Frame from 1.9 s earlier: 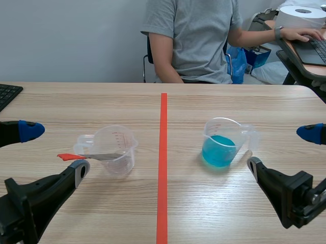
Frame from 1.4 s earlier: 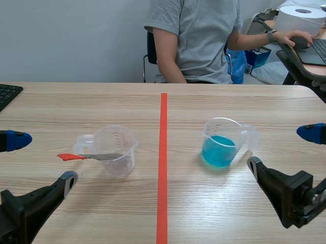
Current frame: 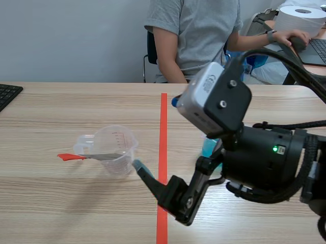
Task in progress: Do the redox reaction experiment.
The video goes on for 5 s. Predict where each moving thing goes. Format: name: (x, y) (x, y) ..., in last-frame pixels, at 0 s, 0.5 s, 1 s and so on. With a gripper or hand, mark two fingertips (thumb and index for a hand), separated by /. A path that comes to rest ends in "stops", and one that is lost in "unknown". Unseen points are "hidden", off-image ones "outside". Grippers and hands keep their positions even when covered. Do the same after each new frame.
metal strip with red tab: (96, 157) (96, 157) hidden hidden hidden hidden hidden (136, 99) (186, 81) (232, 72) (256, 71)
robot's right gripper: (137, 161)/(173, 105) (96, 184)/(124, 124) (51, 189)/(81, 129) (62, 164)/(81, 132) (71, 146)/(77, 136) (76, 109)/(77, 107) (95, 76)/(96, 75) (106, 27)/(108, 26) (164, 3)/(165, 2) outside (283, 2)/(284, 1)

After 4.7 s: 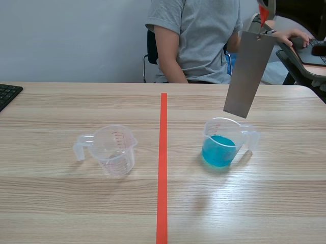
metal strip with red tab: (249, 70) (261, 71) (251, 75) (241, 77) (241, 77) (241, 77) (241, 78) (241, 78) (239, 79) stops
robot's left gripper: outside outside outside outside outside outside (75, 146)/(75, 146) (154, 111)/(154, 111) (186, 113)/(186, 113) (211, 116)/(211, 116) (205, 110)/(205, 110)
robot's right gripper: outside outside (253, 11)/(254, 10) (253, 11)/(254, 10) (253, 11)/(254, 10) (253, 12)/(254, 11) (253, 12)/(254, 11) (253, 12)/(254, 11) (251, 12)/(252, 11) stops

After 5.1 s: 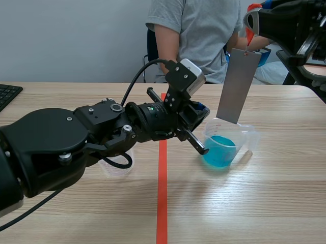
metal strip with red tab: (238, 80) (238, 80) (238, 80) (239, 81) (239, 81) (238, 85) (232, 106) (227, 123) (225, 130) stops
robot's left gripper: (205, 109)/(205, 109) (205, 109)/(205, 109) (202, 110)/(202, 110) (127, 111)/(127, 111) (45, 159)/(45, 159) outside outside outside stops
robot's right gripper: (250, 14)/(251, 14) (250, 14)/(251, 14) (250, 15)/(251, 14) (250, 16)/(251, 15) (250, 16)/(251, 15) (250, 18)/(251, 18) (238, 51)/(239, 50) (227, 87)/(227, 87) stops

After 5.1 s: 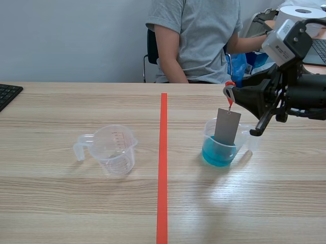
metal strip with red tab: (226, 131) (227, 115) (232, 91) (239, 75) (243, 71) stops
robot's left gripper: outside outside outside outside outside outside (48, 146)/(48, 146) (125, 115)/(125, 115) (161, 122)/(161, 122) (192, 114)/(192, 114) (207, 111)/(207, 111)
robot's right gripper: (226, 89)/(227, 88) (229, 66)/(230, 65) (241, 27)/(242, 26) outside stops

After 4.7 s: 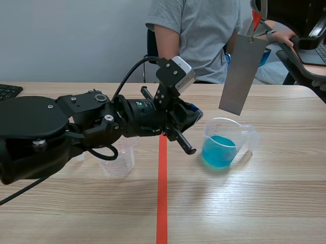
metal strip with red tab: (243, 71) (243, 71) (243, 71) (243, 71) (243, 71) (243, 72) (243, 74) (246, 84) (241, 100) (231, 121) (225, 133)
hand on the right: (292, 46)/(307, 42) (292, 46)/(307, 42) (292, 46)/(307, 42) (292, 45)/(307, 42) (292, 44)/(307, 42) (292, 45)/(307, 42) (292, 45)/(307, 42) outside outside outside (296, 38)/(311, 37)
robot's left gripper: (198, 113)/(198, 113) (208, 109)/(208, 109) (207, 113)/(207, 113) (207, 112)/(207, 112) (190, 112)/(190, 112) (97, 127)/(97, 127) outside outside outside stops
robot's right gripper: outside outside outside outside outside outside outside (255, 17)/(256, 16) (246, 45)/(247, 45) (228, 87)/(229, 87) (224, 94)/(224, 93)

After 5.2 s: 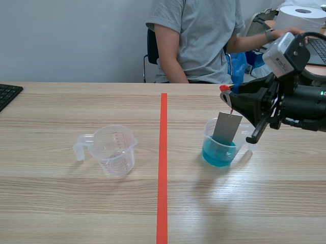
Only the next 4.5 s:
metal strip with red tab: (225, 133) (225, 133) (228, 129) (236, 112) (239, 95) (240, 85) (242, 75) (243, 70) stops
robot's left gripper: outside outside outside outside outside outside outside outside (15, 176)/(15, 176) (88, 132)/(88, 132)
robot's right gripper: (224, 94)/(224, 93) (224, 94)/(224, 93) (227, 91)/(228, 90) (238, 66)/(239, 65) (240, 38)/(240, 37) outside outside outside stops

